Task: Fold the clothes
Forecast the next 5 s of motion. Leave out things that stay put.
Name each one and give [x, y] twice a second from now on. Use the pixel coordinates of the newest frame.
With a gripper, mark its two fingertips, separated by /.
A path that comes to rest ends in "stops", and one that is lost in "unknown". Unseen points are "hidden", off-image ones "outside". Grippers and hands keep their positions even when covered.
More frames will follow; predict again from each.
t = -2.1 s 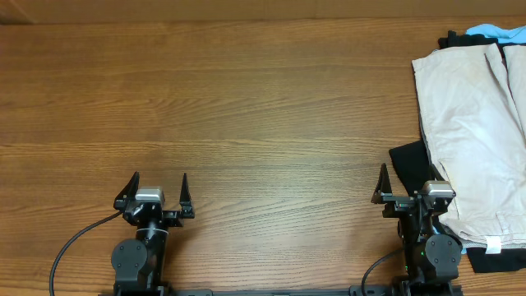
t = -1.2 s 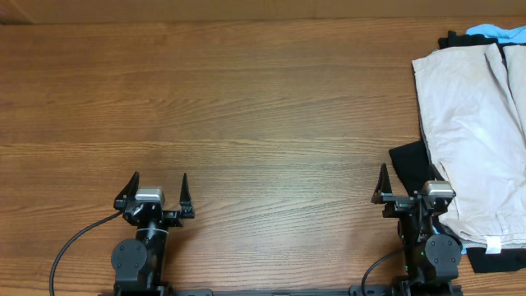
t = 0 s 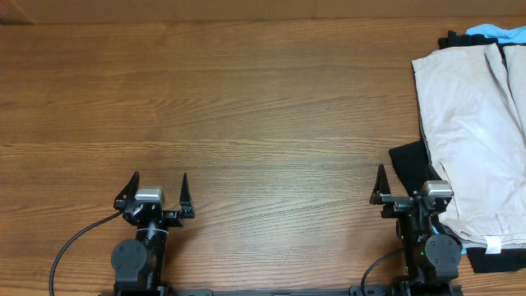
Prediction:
robot's left gripper: [140, 173]/[185, 175] [140, 170]/[185, 172] [137, 148]/[183, 148] [149, 137]/[192, 138] stops
robot's right gripper: [381, 166]/[426, 166] [388, 162]/[431, 166] [398, 128]/[445, 136] [401, 100]/[444, 110] [421, 122]/[452, 130] [424, 126]/[448, 132] [423, 130]/[446, 136] [426, 132]/[442, 136] [426, 135]/[441, 139] [425, 136]/[441, 140] [430, 140]/[433, 141]

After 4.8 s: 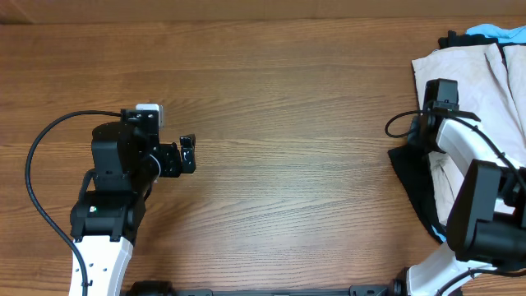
beige shorts: [482, 144] [482, 143] [470, 138] [405, 122] [377, 114] [377, 114] [377, 114] [360, 114] [294, 118] [220, 123] [219, 123]
robot's left gripper: [150, 137]/[193, 138] [150, 137]/[193, 138] [150, 137]/[193, 138] [150, 137]/[193, 137] [159, 139]/[200, 141] [219, 152]/[251, 151] [270, 166]/[296, 154] [286, 158]/[286, 158] [148, 136]/[149, 135] [134, 150]/[134, 149] [107, 128]/[107, 127]
robot's right gripper: [427, 139]/[437, 142] [435, 143]/[435, 143] [413, 105]/[413, 105] [297, 71]/[297, 71] [270, 83]/[310, 76] [360, 98]/[400, 112] [398, 113]/[438, 132] [400, 116]/[440, 135] [409, 119]/[449, 138] [354, 95]/[388, 103] [348, 104]/[380, 109]

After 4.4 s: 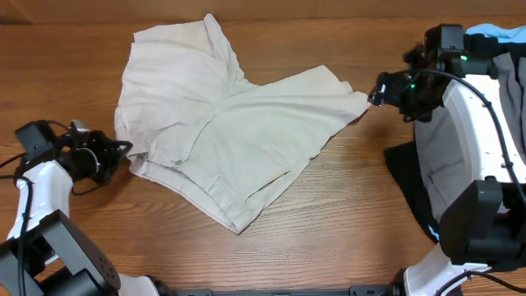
robot's left gripper: [130, 146]/[131, 146] [112, 134]/[112, 134] [108, 132]/[108, 131] [107, 132]/[108, 132] [104, 133]/[104, 133] [103, 135]/[104, 135] [104, 137]/[104, 137] [104, 137]/[104, 137] [96, 128]/[96, 128] [70, 98]/[77, 91] [86, 118]/[98, 106]
robot's right gripper: [367, 99]/[399, 110] [347, 97]/[382, 103] [348, 111]/[364, 115] [346, 112]/[360, 116] [365, 132]/[365, 132] [341, 115]/[357, 123] [352, 113]/[365, 123] [341, 105]/[355, 114] [359, 141]/[360, 141] [359, 167]/[362, 167] [367, 165]/[377, 168]

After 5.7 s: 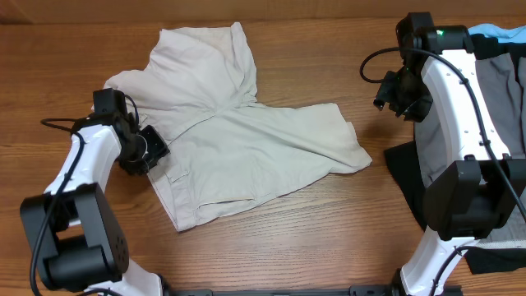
beige shorts: [219, 130] [219, 130] [214, 147] [211, 153] [210, 155] [210, 155] [210, 155] [210, 155] [210, 154] [210, 154] [221, 141]
robot's left gripper: [156, 162]/[168, 152] [157, 159]/[163, 153] [151, 192]/[152, 192] [134, 192]/[134, 192] [135, 197]/[135, 197] [135, 197]/[135, 197] [135, 196]/[135, 196] [135, 196]/[135, 196] [134, 195]/[135, 195] [134, 193]/[134, 193] [132, 158]/[132, 158]
robot's right gripper: [382, 110]/[405, 118] [383, 111]/[406, 120] [361, 92]/[378, 95] [264, 76]/[286, 71] [234, 70]/[255, 63] [235, 75]/[256, 68] [231, 78]/[249, 71] [241, 77]/[241, 77] [224, 73]/[253, 66] [238, 76]/[240, 76] [285, 73]/[285, 73]

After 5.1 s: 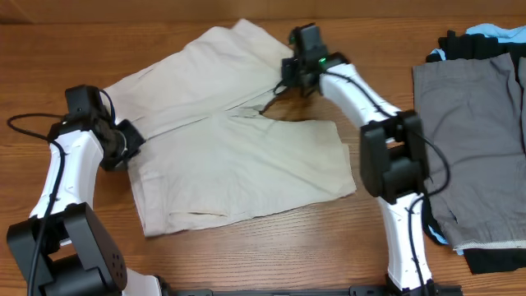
robot's left gripper: [135, 148]/[135, 148] [150, 137]/[150, 137] [135, 145]/[135, 145] [122, 138]/[126, 135] [120, 165]/[149, 148] [129, 188]/[160, 166] [126, 232]/[154, 202] [124, 237]/[138, 213] [127, 233]/[137, 214] [134, 220]/[135, 218] [136, 225]/[137, 224]
robot's right gripper: [295, 73]/[295, 73] [328, 107]/[328, 107] [358, 122]/[371, 125] [358, 118]/[370, 121] [356, 111]/[394, 124] [378, 92]/[416, 114] [401, 112]/[436, 146] [376, 161]/[403, 196] [358, 174]/[385, 208] [350, 184]/[379, 218] [335, 196]/[365, 228]

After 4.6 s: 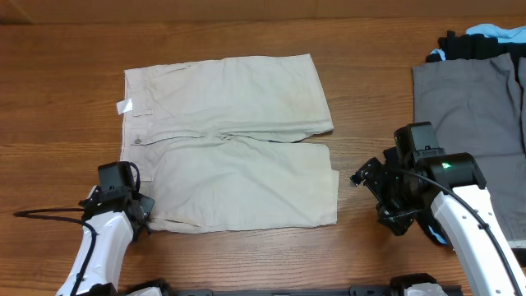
beige shorts: [226, 146] [226, 146] [226, 148] [226, 151] [228, 146] [234, 124] [239, 110] [234, 104] stops
robot's left gripper: [134, 220]/[135, 219] [136, 225]/[137, 224] [136, 225]/[137, 223] [137, 226]/[138, 224] [140, 228]/[142, 226] [143, 202]/[145, 201] [115, 130]/[117, 128] [125, 115]/[126, 114] [113, 106]/[121, 90] [117, 86]/[122, 70] [171, 125]/[182, 114]
robot's right gripper: [351, 186]/[380, 220] [330, 201]/[361, 232] [321, 210]/[338, 237] [331, 217]/[331, 217] [347, 190]/[347, 190] [364, 108]/[364, 108] [340, 53]/[340, 53] [325, 52]/[325, 52] [314, 43]/[326, 46] [326, 82]/[359, 94] [316, 115]/[345, 126]

